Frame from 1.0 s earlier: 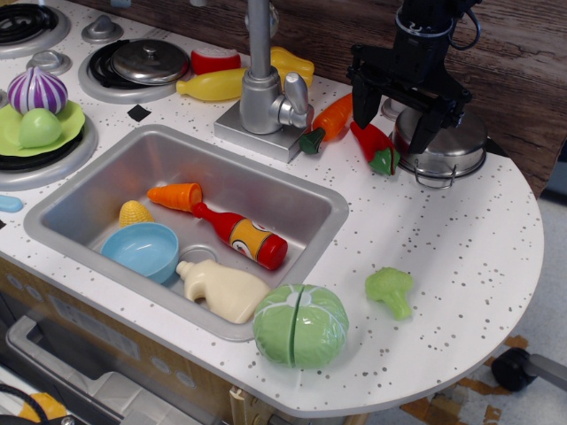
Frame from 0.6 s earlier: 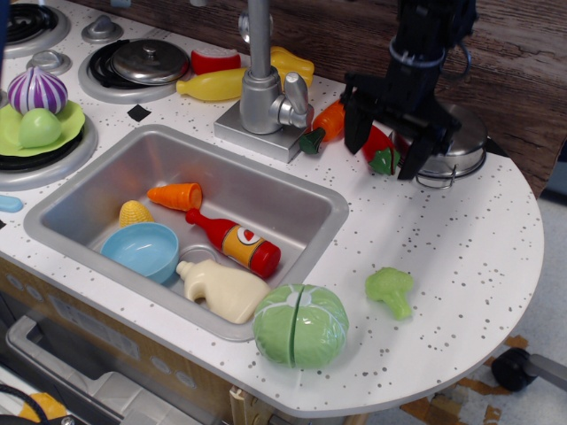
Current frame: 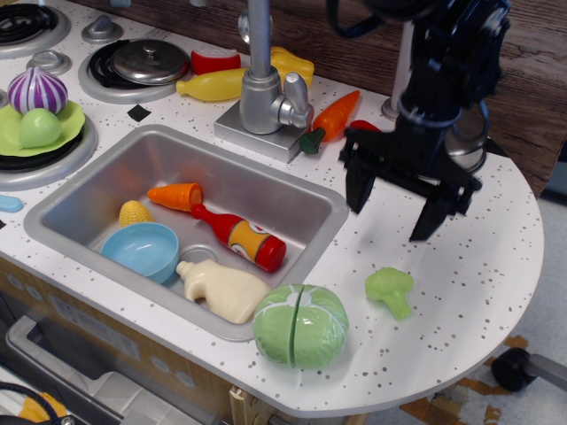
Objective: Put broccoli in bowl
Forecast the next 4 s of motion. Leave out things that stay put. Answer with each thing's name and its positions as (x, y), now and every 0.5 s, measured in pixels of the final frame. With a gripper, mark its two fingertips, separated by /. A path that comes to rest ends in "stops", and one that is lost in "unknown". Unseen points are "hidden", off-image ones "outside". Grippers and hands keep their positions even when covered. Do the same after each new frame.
green toy broccoli: (391, 290) (391, 290) (392, 293) (402, 288) (405, 288) (378, 273) (277, 189) (170, 168) (144, 256)
black robot gripper: (355, 212)/(415, 240) (360, 265)/(427, 294) (349, 306)/(415, 334) (361, 297)/(425, 322) (376, 288)/(432, 308) (352, 271)/(403, 293) (254, 186)/(299, 211) (157, 149)/(190, 177) (126, 149)/(163, 185)

